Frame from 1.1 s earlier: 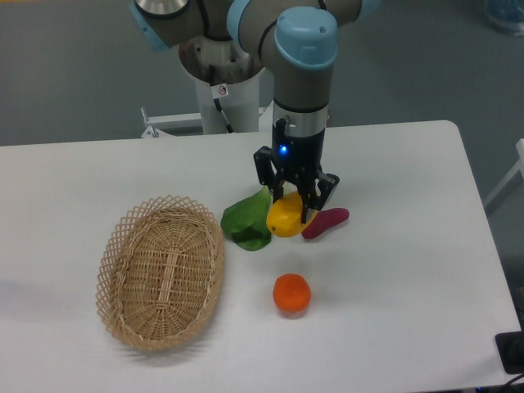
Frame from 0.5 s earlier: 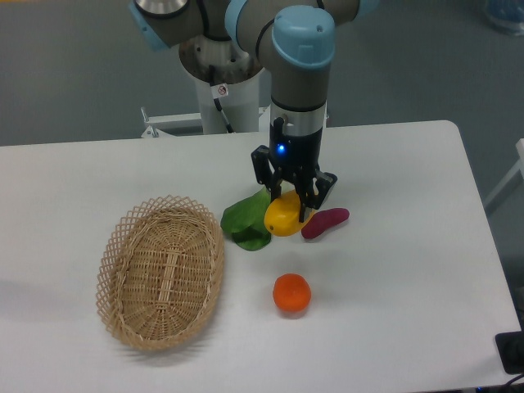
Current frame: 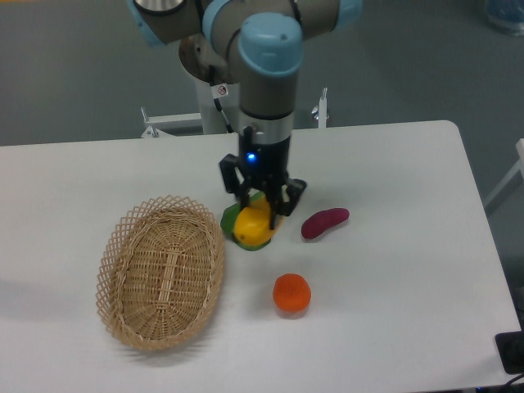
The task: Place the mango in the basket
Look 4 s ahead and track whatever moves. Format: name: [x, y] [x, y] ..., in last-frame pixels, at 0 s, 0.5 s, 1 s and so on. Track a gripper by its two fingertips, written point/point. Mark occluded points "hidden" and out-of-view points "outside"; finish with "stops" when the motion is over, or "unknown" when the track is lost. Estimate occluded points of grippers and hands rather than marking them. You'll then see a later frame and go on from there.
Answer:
yellow mango: [257, 222] [202, 255] [169, 278] [163, 284] [161, 287] stops
gripper: [270, 225]/[246, 215] [210, 257]/[185, 249] [181, 281]/[158, 271] [173, 291]/[153, 280] [171, 294]/[151, 284] [170, 295]/[150, 285] [174, 294]/[147, 281] [182, 294]/[144, 276] [201, 287]/[160, 271]

